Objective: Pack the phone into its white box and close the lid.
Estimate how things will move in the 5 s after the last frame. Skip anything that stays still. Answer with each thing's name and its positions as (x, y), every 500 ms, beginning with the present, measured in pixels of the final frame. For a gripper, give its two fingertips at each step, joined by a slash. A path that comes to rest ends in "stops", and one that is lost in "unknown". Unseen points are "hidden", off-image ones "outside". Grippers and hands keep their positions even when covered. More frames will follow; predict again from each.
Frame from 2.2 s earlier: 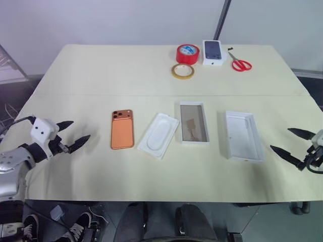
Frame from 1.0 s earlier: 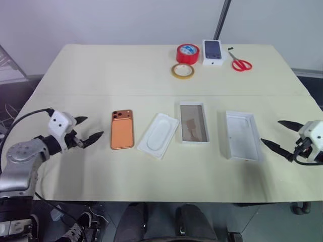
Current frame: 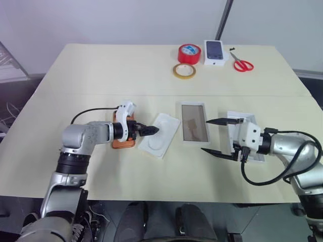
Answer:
white insert tray: (158, 136) (161, 137) (164, 133) (158, 116) (159, 104) (165, 109) (166, 122) (166, 125) stops
white box base with brown interior: (194, 123) (196, 124) (197, 124) (193, 123) (182, 125) (167, 127) stops
left gripper: (159, 129)/(157, 132) (159, 132)/(157, 134) (157, 130)/(155, 132) (152, 115)/(150, 117) (151, 105)/(150, 108) (157, 110)/(155, 113) (159, 114)/(157, 117) (143, 107)/(147, 111) (114, 111)/(125, 115) (109, 116)/(111, 118) (114, 122)/(114, 124)
right gripper: (206, 122)/(200, 148) (206, 119)/(199, 145) (202, 121)/(196, 145) (193, 133)/(189, 144) (179, 138)/(177, 148) (183, 136)/(180, 154) (197, 124)/(193, 138) (174, 117)/(171, 123) (159, 133)/(159, 135) (156, 126)/(156, 127) (140, 128)/(140, 130)

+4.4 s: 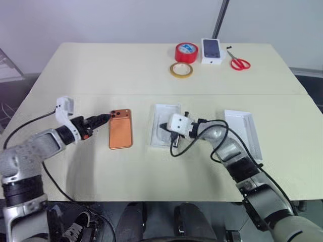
orange phone: (122, 130) (122, 130) (122, 130) (123, 130) (121, 128) (119, 128) (118, 128) (119, 127) (125, 124) (127, 122) (132, 114)
left gripper: (108, 115)/(111, 116) (113, 121)/(113, 123) (118, 125)/(116, 128) (121, 124)/(118, 127) (126, 124)/(124, 127) (125, 126)/(123, 129) (122, 128)/(120, 131) (122, 127)/(119, 130) (128, 124)/(125, 127) (130, 122)/(127, 125) (135, 115)/(132, 118)
right gripper: (159, 125)/(159, 127) (143, 128)/(143, 130) (131, 130)/(131, 132) (134, 128)/(134, 130) (133, 129)/(133, 131) (131, 130)/(131, 132) (132, 129)/(131, 136) (143, 129)/(140, 149) (165, 142)/(164, 152) (163, 140)/(162, 147) (158, 143)/(158, 148)

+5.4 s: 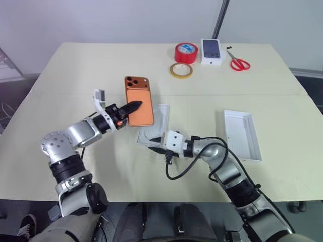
orange phone: (139, 101) (148, 120) (154, 124) (155, 125) (158, 126) (200, 131) (206, 134) (203, 133) stops
white insert tray: (154, 124) (154, 125) (155, 125) (155, 125) (158, 125) (200, 131) (206, 134) (203, 133) stops
white box base with brown interior: (154, 125) (154, 126) (155, 126) (155, 126) (158, 126) (200, 131) (206, 135) (203, 134) stops
white box lid with orange phone picture: (242, 136) (242, 136) (242, 136) (242, 136) (244, 137) (254, 141) (258, 141) (256, 139) stops
left gripper: (142, 102)/(140, 105) (151, 121)/(148, 124) (153, 117)/(150, 120) (132, 118)/(133, 120) (145, 127)/(144, 129) (186, 133)/(185, 134) (188, 134)/(187, 136) (164, 124)/(166, 128) (147, 119)/(155, 135) (145, 120)/(150, 144) (148, 127)/(152, 153)
right gripper: (149, 140)/(148, 147) (179, 129)/(176, 147) (179, 127)/(174, 144) (177, 122)/(175, 129) (171, 129)/(171, 131) (214, 133)/(214, 135) (221, 136)/(221, 138) (223, 134)/(221, 138) (236, 127)/(228, 136) (231, 141)/(229, 141) (231, 143)/(229, 144)

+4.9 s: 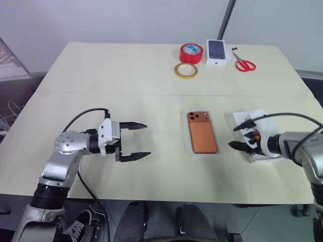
white box lid with orange phone picture: (257, 137) (258, 137) (254, 133) (223, 114) (188, 125) (180, 127) (185, 125) (196, 127) (190, 126) stops
left gripper: (147, 127)/(151, 153) (148, 127)/(153, 153) (148, 128)/(154, 154) (149, 127)/(155, 152) (152, 118)/(161, 139) (155, 120)/(163, 138) (173, 128)/(174, 132) (194, 129)/(193, 131) (201, 129)/(200, 131) (171, 111)/(170, 113) (166, 124)/(166, 125)
right gripper: (230, 143)/(228, 144) (236, 144)/(235, 145) (238, 138)/(238, 139) (213, 116)/(215, 118) (184, 128)/(186, 131) (176, 125)/(179, 129) (182, 120)/(184, 123) (203, 116)/(204, 125) (218, 115)/(219, 120) (208, 116)/(208, 118) (204, 117)/(204, 119)

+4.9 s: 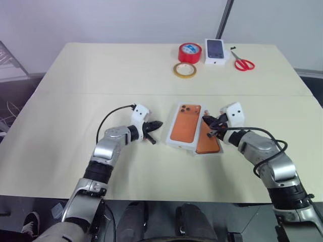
white box lid with orange phone picture: (186, 126) (197, 126) (202, 127) (204, 129) (204, 129) (205, 130) (208, 132) (210, 133) (210, 133) (208, 134) (206, 134)
left gripper: (163, 123)/(163, 124) (179, 130)/(179, 131) (187, 135)/(187, 137) (190, 139)/(190, 141) (184, 135)/(184, 137) (187, 129)/(187, 131) (191, 129)/(190, 131) (194, 127)/(193, 129) (201, 112)/(200, 114) (208, 121)/(207, 123) (187, 109)/(194, 117)
right gripper: (202, 116)/(203, 118) (210, 118)/(210, 120) (216, 122)/(216, 124) (221, 129)/(221, 131) (224, 128)/(224, 129) (220, 123)/(220, 124) (222, 126)/(222, 128) (224, 130)/(224, 131) (223, 122)/(223, 124) (214, 138)/(215, 139) (215, 127)/(208, 134)

